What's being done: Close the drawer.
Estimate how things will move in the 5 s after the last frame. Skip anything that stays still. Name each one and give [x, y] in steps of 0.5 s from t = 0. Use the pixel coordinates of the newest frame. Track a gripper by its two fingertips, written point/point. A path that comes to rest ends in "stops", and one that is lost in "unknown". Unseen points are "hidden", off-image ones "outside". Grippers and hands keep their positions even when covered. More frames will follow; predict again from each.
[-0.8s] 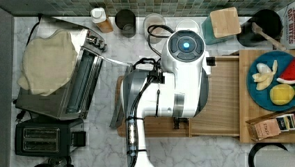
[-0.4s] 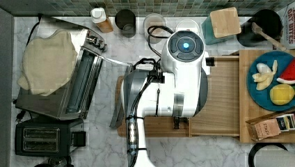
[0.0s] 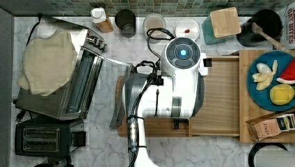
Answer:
wooden drawer: [216, 96] [216, 96] [216, 96] [216, 96] [216, 96] [216, 96] [216, 96] [222, 96] [232, 96] [248, 96] [260, 96]
gripper: [172, 79]/[169, 76] [169, 88]/[166, 87] [168, 90]/[164, 89] [167, 93]/[163, 93] [167, 87]/[164, 87] [169, 88]/[165, 88] [174, 89]/[171, 89] [176, 89]/[172, 89] [186, 89]/[183, 89] [217, 90]/[213, 90] [226, 90]/[222, 89]

